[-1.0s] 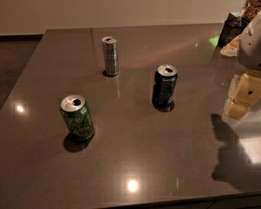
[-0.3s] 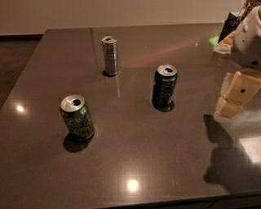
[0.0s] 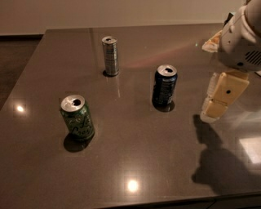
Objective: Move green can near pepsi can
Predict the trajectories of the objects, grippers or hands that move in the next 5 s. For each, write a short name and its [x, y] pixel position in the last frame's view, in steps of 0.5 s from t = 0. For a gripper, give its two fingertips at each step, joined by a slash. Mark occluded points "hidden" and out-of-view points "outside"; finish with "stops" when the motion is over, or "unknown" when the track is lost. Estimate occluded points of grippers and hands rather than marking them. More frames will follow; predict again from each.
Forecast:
green soda can: [78, 118] [78, 118] [78, 118] [78, 118] [78, 118] [78, 118] [78, 118] [78, 118] [78, 118] [84, 111] [97, 95]
robot gripper: [206, 119]/[204, 48] [173, 120]/[176, 51] [142, 122]/[148, 58] [123, 130]/[130, 66] [104, 138]/[112, 75] [87, 144]/[97, 82] [77, 146]/[89, 85] [70, 143]/[81, 91] [68, 131]/[76, 102] [75, 120]/[82, 93] [90, 102]/[95, 78]

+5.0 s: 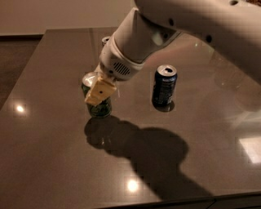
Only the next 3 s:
green soda can: [97, 95] [107, 86] [115, 82] [122, 81] [128, 79] [134, 79] [136, 80]
robot gripper: [90, 102]/[95, 78] [101, 92]/[105, 68] [110, 88]/[114, 65] [116, 86]/[120, 64] [123, 84]/[127, 63] [129, 85]/[133, 60] [130, 93]/[138, 53]

